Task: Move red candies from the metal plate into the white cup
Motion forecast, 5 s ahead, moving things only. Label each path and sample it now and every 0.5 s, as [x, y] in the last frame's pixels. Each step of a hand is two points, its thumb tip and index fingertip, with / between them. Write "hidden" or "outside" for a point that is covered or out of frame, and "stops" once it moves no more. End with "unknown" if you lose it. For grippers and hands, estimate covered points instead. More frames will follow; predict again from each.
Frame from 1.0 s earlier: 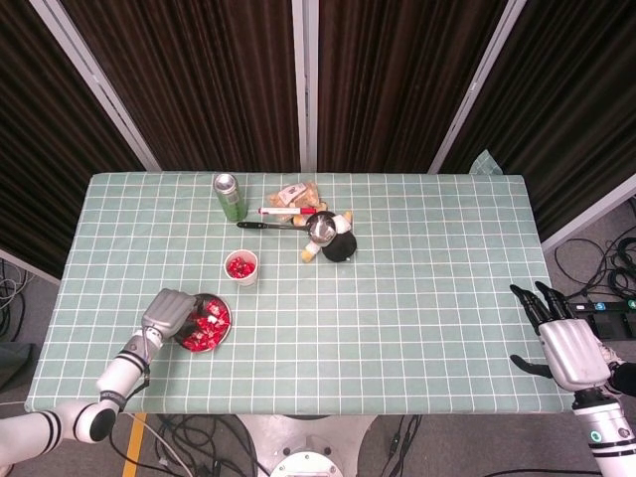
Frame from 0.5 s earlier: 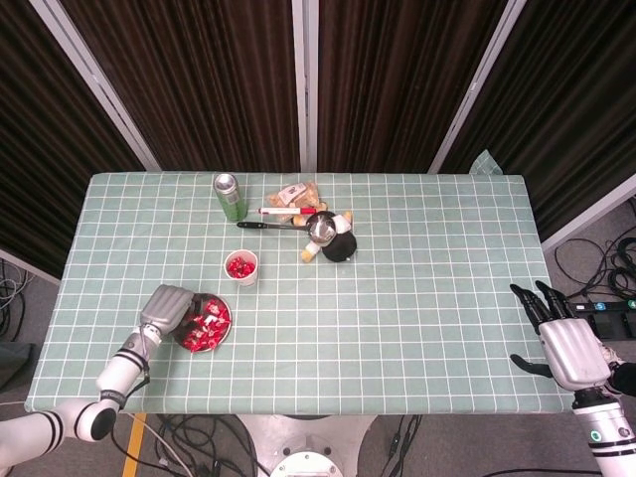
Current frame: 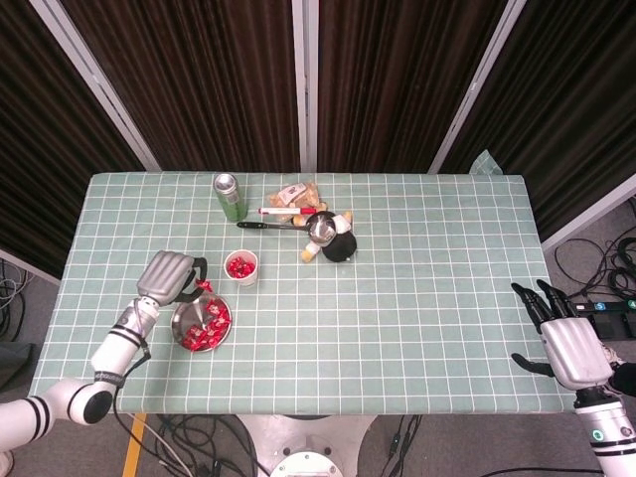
red wrapped candy: [205, 286] [232, 271] [242, 264] stops
red wrapped candy: [215, 307] [215, 307] [215, 307] [215, 307] [215, 307] [215, 307] [211, 305] [218, 287] [241, 261] stops
left robot hand: [201, 290]/[203, 278] [228, 278]/[235, 261] [223, 280]/[232, 261] [205, 310]/[213, 293] [211, 316]/[219, 302] [212, 315]/[219, 301] [206, 313]/[212, 299] [213, 294]/[218, 281] [236, 267]/[241, 255] [238, 266]/[245, 250] [209, 262]/[216, 238]

